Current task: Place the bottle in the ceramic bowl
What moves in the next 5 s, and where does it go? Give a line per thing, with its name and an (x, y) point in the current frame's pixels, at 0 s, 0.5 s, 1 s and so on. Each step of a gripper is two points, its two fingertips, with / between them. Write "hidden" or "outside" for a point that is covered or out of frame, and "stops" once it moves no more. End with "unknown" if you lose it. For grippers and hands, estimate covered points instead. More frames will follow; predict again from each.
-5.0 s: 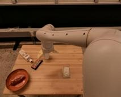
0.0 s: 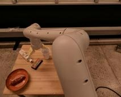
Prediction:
robot's right gripper: (30, 57)/(45, 49) (28, 56)/(43, 49) (27, 56)/(42, 49) (25, 57)/(40, 50) (24, 57)/(39, 50) (24, 57)/(38, 50) (23, 58)/(37, 50) (23, 58)/(36, 50) (23, 58)/(36, 50) stops

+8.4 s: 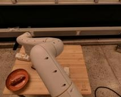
white labelled bottle: (24, 57) (24, 57) (24, 57) (24, 57) (24, 58) (25, 58) (25, 58) (26, 59) (27, 59) (27, 59) (28, 60)
robot's right gripper: (30, 60)/(35, 57) (26, 61)/(34, 52) (25, 61)/(32, 52) (23, 61)/(30, 52) (23, 63)/(29, 54) (26, 60)/(29, 56) (28, 58)/(28, 58) (29, 59)/(29, 58) (29, 62)/(32, 57) (29, 63)/(34, 56) (29, 63)/(33, 57)

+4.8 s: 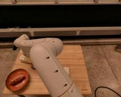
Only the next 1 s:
robot's right gripper: (29, 64)/(33, 57) (30, 62)/(32, 59) (30, 61)/(31, 60)

